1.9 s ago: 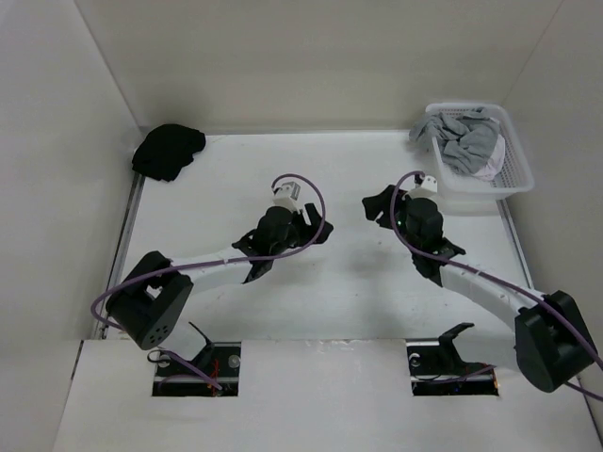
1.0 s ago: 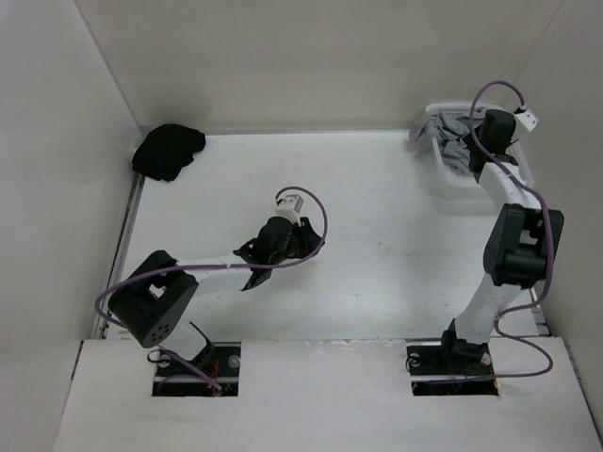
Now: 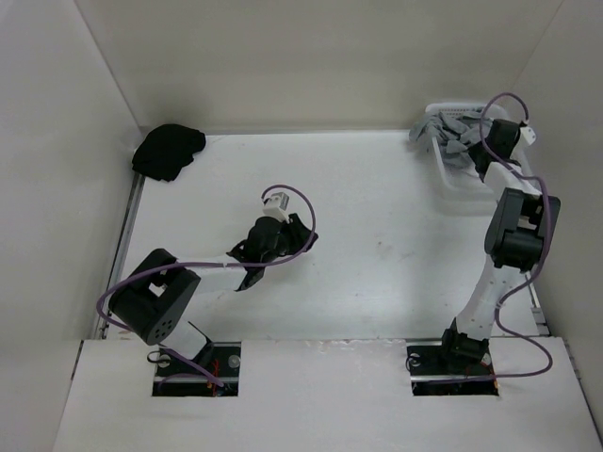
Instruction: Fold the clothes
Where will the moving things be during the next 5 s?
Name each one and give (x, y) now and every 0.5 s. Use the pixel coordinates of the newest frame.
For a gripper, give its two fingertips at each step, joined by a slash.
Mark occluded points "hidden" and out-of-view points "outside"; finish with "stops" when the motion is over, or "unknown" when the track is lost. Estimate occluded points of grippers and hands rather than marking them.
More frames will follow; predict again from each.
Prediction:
grey tank top: (458, 135) (443, 121) (352, 240) (335, 251) (327, 250) (319, 249) (333, 222) (326, 216) (325, 205) stops
robot's left gripper: (309, 235)/(317, 235) (292, 235)/(300, 233) (252, 223)/(259, 218) (257, 236)/(265, 232) (241, 264)/(261, 257) (254, 255)/(262, 252) (248, 217)/(252, 216) (229, 219)/(233, 218) (230, 233)/(242, 227) (238, 251)/(254, 243) (245, 239)/(261, 232)
robot's right gripper: (476, 150)/(476, 150) (455, 59)/(455, 59) (317, 191)/(318, 191) (353, 244)/(355, 245) (371, 269)/(384, 274) (370, 275)/(370, 275) (397, 192)/(397, 192) (396, 166)/(396, 166) (341, 128)/(353, 131) (336, 252)/(342, 253) (326, 257)/(337, 258)

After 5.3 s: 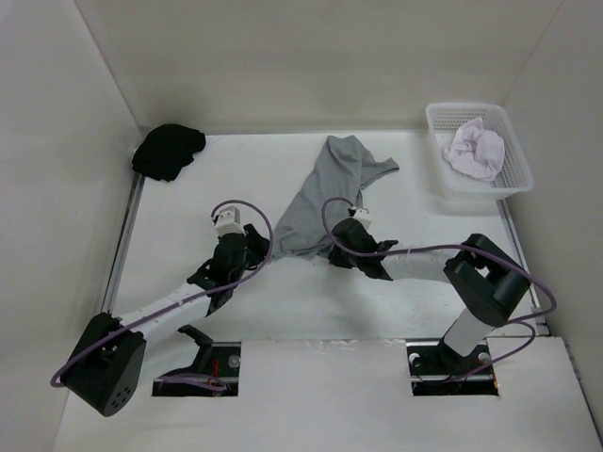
grey tank top: (325, 202) (328, 201) (335, 219) (335, 222) (333, 225) (331, 228) (330, 231) (330, 231) (330, 231) (332, 224) (330, 216)
robot's left gripper: (255, 244)/(267, 240) (268, 235)/(270, 235) (248, 209)/(254, 207) (255, 267)/(266, 263) (266, 266)/(268, 265) (259, 241)/(264, 239) (259, 272)/(264, 271) (274, 317)/(286, 312) (280, 312)/(287, 307) (282, 309)/(285, 308) (242, 198)/(244, 197)
robot's right gripper: (331, 255)/(331, 255) (352, 239)/(352, 239) (399, 255)/(399, 255) (399, 254)/(399, 254) (396, 252)/(396, 252) (395, 252)/(395, 252) (393, 253)/(393, 253) (393, 253)/(393, 253) (394, 254)/(394, 254) (394, 254)/(394, 254) (404, 219)/(404, 219)

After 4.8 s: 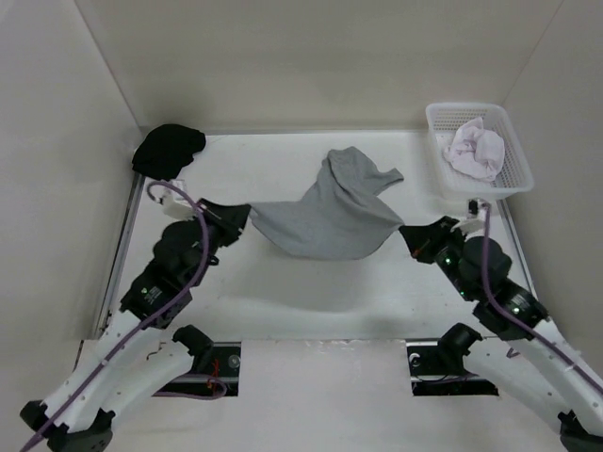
grey tank top: (335, 211) (317, 227) (303, 227) (303, 182) (303, 137) (296, 217) (293, 227) (295, 207) (297, 193) stops
robot's left gripper: (248, 206)/(249, 205) (116, 124)/(117, 124) (188, 111)/(189, 109) (178, 50)/(179, 48) (181, 97)/(182, 96) (205, 240)/(207, 238) (209, 233)/(211, 231) (214, 141)/(216, 138) (215, 201)/(222, 191) (218, 237)/(223, 228) (223, 232)/(224, 230)
robot's right gripper: (402, 224)/(402, 224) (543, 129)/(543, 129) (414, 86)/(414, 86) (417, 23)/(417, 23) (430, 107)/(430, 107) (388, 261)/(388, 261) (376, 248)/(376, 248) (371, 133)/(371, 133) (374, 174)/(374, 174) (372, 218)/(379, 221) (368, 229)/(377, 237)

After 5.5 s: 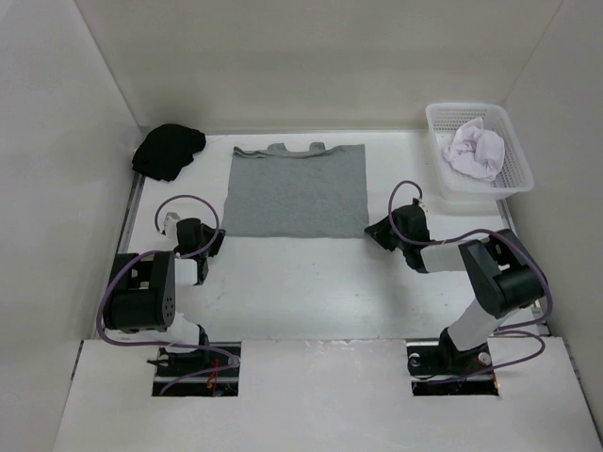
grey tank top: (297, 193) (296, 197) (297, 247) (296, 265) (297, 248) (300, 215) (302, 228) (301, 234) (301, 234) (296, 235) (296, 236)
robot's left gripper: (221, 232)/(222, 230) (218, 219)/(219, 217) (179, 207)/(180, 207) (197, 218)/(198, 216) (219, 189)/(220, 188) (214, 191)/(216, 189) (213, 232)/(215, 230) (218, 249)/(221, 245) (249, 254)/(252, 250) (240, 246)/(244, 241) (247, 242)/(251, 238)
robot's right gripper: (367, 229)/(369, 231) (370, 233)/(370, 233) (422, 222)/(422, 222) (371, 218)/(371, 218) (368, 178)/(368, 178) (379, 182)/(379, 182) (387, 221)/(387, 221) (386, 224)/(395, 232) (372, 223)/(381, 230) (364, 231)/(368, 235) (370, 237)/(370, 237)

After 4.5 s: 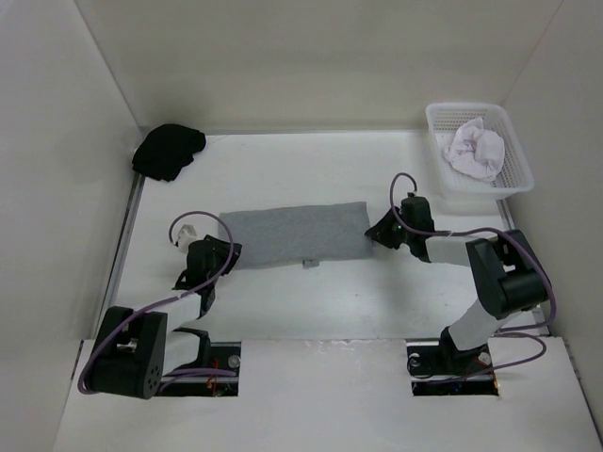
grey tank top: (296, 234) (296, 236) (315, 240) (305, 241) (287, 239) stops
robot's left gripper: (235, 249)/(239, 244) (242, 242)/(246, 238) (257, 245)/(262, 242) (251, 238)/(256, 234) (236, 234)/(241, 229) (263, 227)/(269, 223) (258, 243)/(263, 238) (247, 228)/(256, 223) (214, 235)/(229, 224) (202, 246)/(214, 232) unknown
robot's right gripper: (367, 232)/(370, 235) (364, 235)/(364, 235) (381, 227)/(381, 227) (325, 211)/(325, 211) (259, 223)/(269, 223) (299, 240)/(299, 240) (309, 264)/(309, 264) (319, 227)/(330, 227) (380, 216)/(397, 224) (385, 209)/(401, 219) unknown

